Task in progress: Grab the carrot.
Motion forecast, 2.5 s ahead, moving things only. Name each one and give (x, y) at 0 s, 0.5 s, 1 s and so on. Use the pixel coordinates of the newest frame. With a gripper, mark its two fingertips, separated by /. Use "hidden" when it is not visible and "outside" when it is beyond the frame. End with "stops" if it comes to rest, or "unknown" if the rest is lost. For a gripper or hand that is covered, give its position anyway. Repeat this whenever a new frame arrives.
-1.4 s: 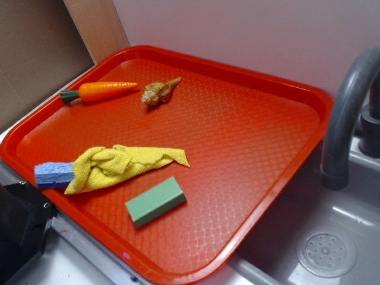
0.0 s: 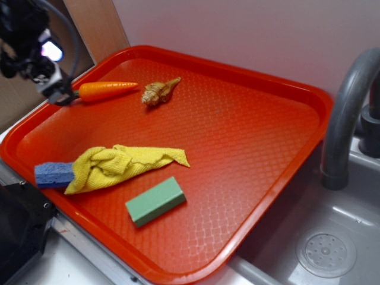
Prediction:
robot's right gripper: (63, 53)/(74, 84) (86, 43)/(99, 67) (91, 54)/(101, 79) (107, 74)/(114, 98) (113, 80)/(117, 99) (110, 83)/(113, 98)

